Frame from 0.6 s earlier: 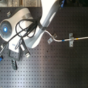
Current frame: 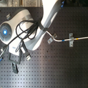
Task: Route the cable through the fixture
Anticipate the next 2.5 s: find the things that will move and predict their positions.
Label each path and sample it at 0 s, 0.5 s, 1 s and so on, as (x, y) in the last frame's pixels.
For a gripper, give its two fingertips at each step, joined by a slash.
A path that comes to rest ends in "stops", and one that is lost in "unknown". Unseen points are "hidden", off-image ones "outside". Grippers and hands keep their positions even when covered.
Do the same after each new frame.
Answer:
white cable: (45, 31) (45, 32) (45, 32) (45, 31) (45, 30) (45, 29)
robot's right gripper: (24, 39)/(24, 38) (26, 40)/(26, 39) (29, 39)/(29, 38) (28, 36)/(29, 36) (27, 36)/(27, 35) (26, 33)/(26, 32)

